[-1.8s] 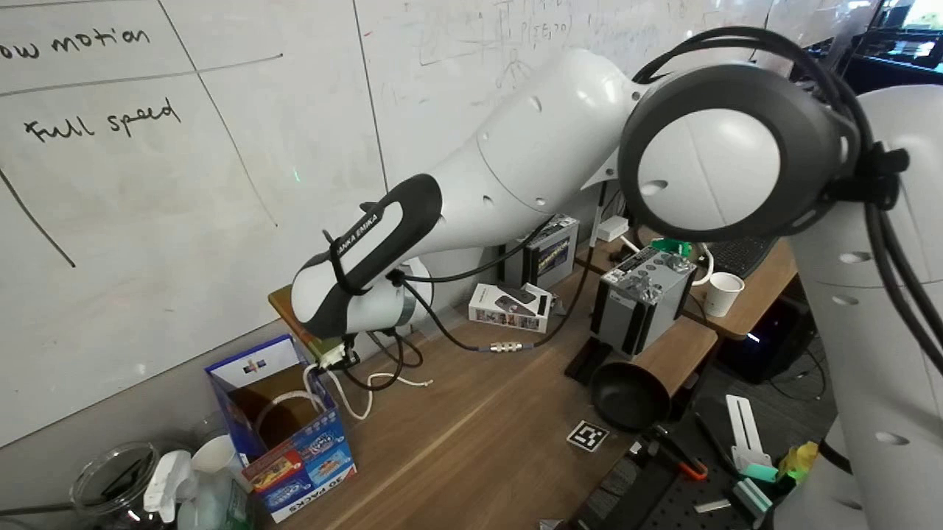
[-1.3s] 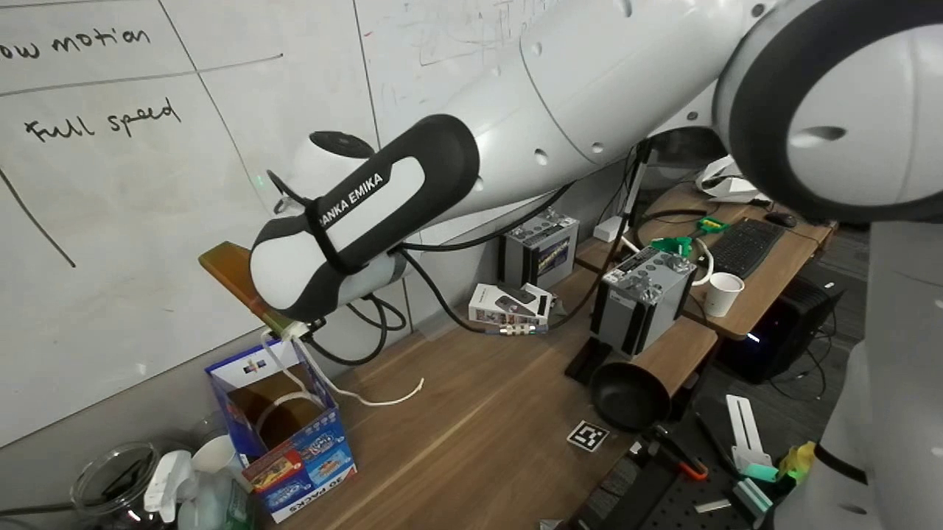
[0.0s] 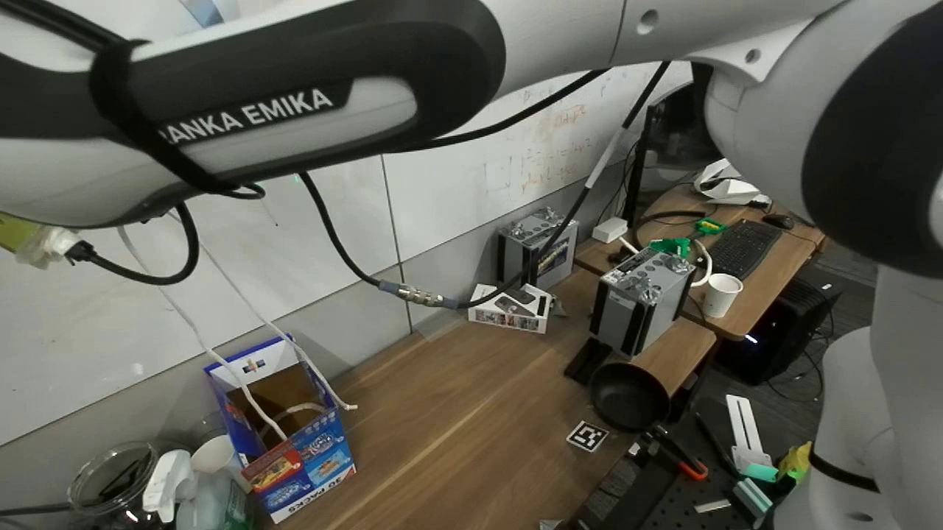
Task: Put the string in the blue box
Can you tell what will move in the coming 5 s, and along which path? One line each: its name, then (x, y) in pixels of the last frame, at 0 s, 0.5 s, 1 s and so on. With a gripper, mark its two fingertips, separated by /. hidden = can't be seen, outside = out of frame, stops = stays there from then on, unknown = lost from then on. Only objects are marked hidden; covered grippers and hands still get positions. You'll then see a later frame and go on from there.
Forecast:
white string: (231, 324) (201, 302) (164, 302) (187, 327) (219, 356) (251, 385) (273, 396) (295, 397) (306, 396) stops
gripper: (147, 211)/(144, 209) (116, 174)/(112, 172) (53, 168)/(49, 166) (65, 245)/(61, 243) (140, 324)/(137, 322) (199, 353)/(197, 352) (243, 373)/(241, 372) (263, 384)/(260, 383) (279, 381)/(251, 374) (306, 337)/(261, 335) (362, 324)/(328, 320)

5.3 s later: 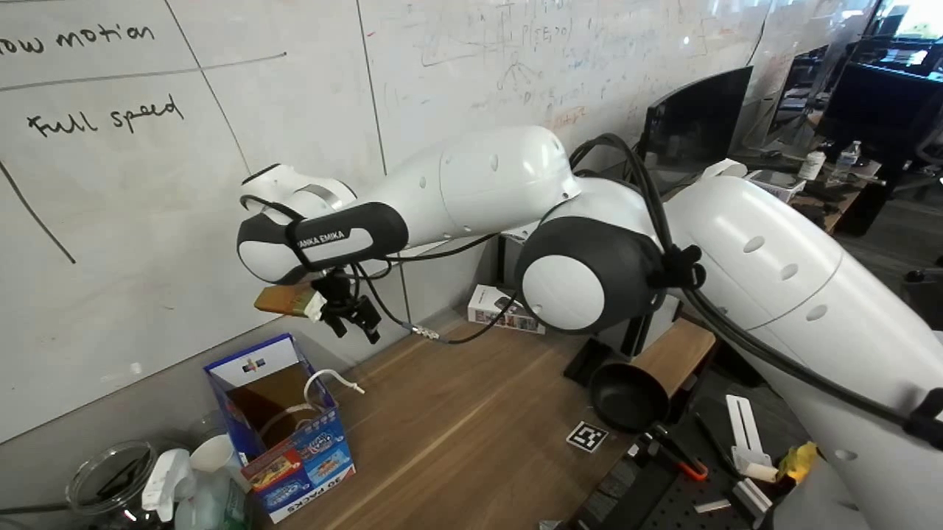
white string: (311, 399) (311, 399) (308, 400) (304, 397) (304, 390) (306, 387) (306, 387) (306, 388) (309, 391) (293, 390) (292, 396)
gripper: (377, 338)/(346, 333) (371, 375)/(342, 368) (352, 393)/(325, 382) (353, 397)/(326, 385) (345, 386)/(321, 367) (344, 379)/(323, 358) (347, 389)/(326, 367) (347, 393)/(330, 376) (339, 389)/(335, 385) (318, 375)/(317, 374) (266, 362)/(265, 361)

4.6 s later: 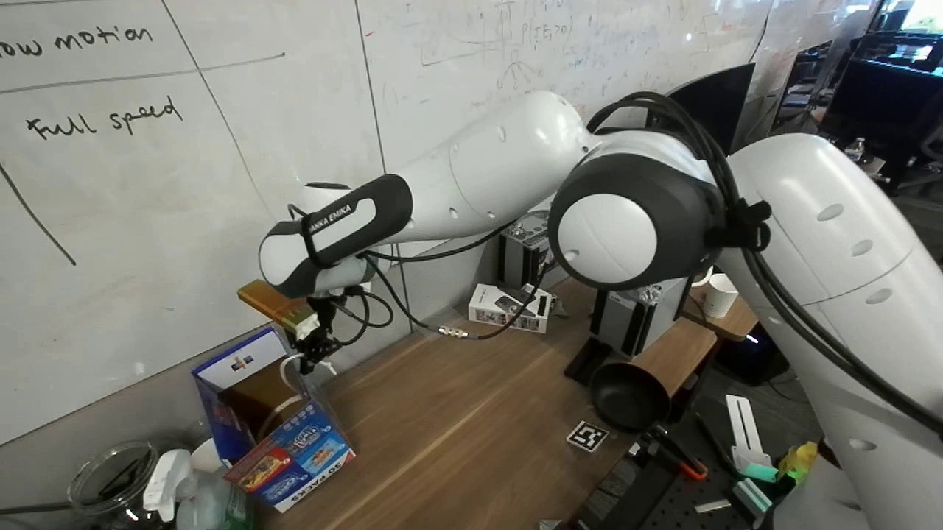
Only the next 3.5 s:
white string: (289, 390) (292, 397) (296, 405) (301, 408) stops
blue cardboard box: (273, 420) (282, 417) (291, 415) stops
gripper: (309, 371)/(308, 370) (259, 363)/(257, 362) (262, 375)/(260, 375) (310, 375)/(280, 370) (382, 294)/(333, 302) (460, 223)/(420, 238) (548, 182)/(516, 198) (599, 193)/(568, 209)

